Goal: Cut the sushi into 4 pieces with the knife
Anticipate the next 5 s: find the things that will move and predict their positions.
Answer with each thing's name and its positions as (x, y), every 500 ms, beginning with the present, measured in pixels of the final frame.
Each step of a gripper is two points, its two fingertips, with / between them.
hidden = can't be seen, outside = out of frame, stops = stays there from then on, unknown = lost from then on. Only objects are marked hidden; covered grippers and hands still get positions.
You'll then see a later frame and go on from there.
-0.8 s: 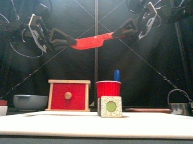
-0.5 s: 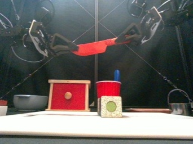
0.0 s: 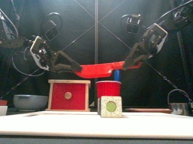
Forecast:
red plastic knife: (105, 69) (108, 76) (111, 83) (113, 89) (114, 90) (114, 89) (113, 87) (112, 85) (114, 89) (115, 97) (115, 103)
toy sushi piece: (111, 107) (111, 107) (111, 107) (111, 107) (111, 107) (111, 107) (112, 107) (114, 107) (114, 107) (116, 107) (116, 107)
toy sushi piece: (109, 107) (109, 107) (109, 107) (109, 107) (109, 107) (110, 107) (111, 107) (112, 107) (113, 107) (114, 107) (114, 107)
toy sushi piece: (107, 106) (107, 106) (107, 106) (107, 107) (108, 107) (108, 107) (109, 107) (110, 107) (111, 107) (112, 107) (112, 107)
left gripper: (82, 69)/(80, 70) (84, 74)/(82, 75) (86, 82)/(84, 82) (87, 86)/(85, 86) (88, 87)/(86, 87) (88, 87)/(86, 87) (87, 87)/(85, 87) (86, 88)/(84, 88) (87, 90)/(85, 90) (87, 97)/(85, 96) (88, 102)/(86, 101)
right gripper: (124, 67)/(123, 66) (129, 77)/(128, 75) (134, 85)/(133, 83) (136, 93)/(134, 91) (138, 95)/(136, 93) (138, 94)/(136, 93) (137, 90)/(135, 88) (137, 85)/(135, 83) (140, 90)/(137, 89) (142, 102)/(139, 100) (141, 107)/(139, 105)

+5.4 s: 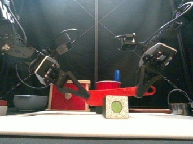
red plastic knife: (115, 96) (116, 83) (119, 84) (121, 94) (119, 105) (118, 98) (118, 85) (121, 86) (123, 93) (123, 105) (125, 103)
left gripper: (90, 97)/(88, 97) (88, 83)/(86, 83) (89, 83)/(87, 83) (89, 92)/(87, 91) (89, 104)/(87, 103) (90, 97)/(88, 96) (89, 84)/(86, 84) (89, 84)/(87, 84) (89, 92)/(87, 91) (89, 104)/(87, 103) (87, 103)/(85, 102)
right gripper: (139, 98)/(136, 96) (142, 85)/(140, 84) (147, 89)/(144, 87) (150, 99)/(146, 97) (148, 110)/(145, 109) (144, 102)/(142, 101) (143, 89)/(141, 88) (150, 91)/(147, 89) (155, 98)/(151, 97) (157, 111)/(153, 109) (158, 107)/(155, 106)

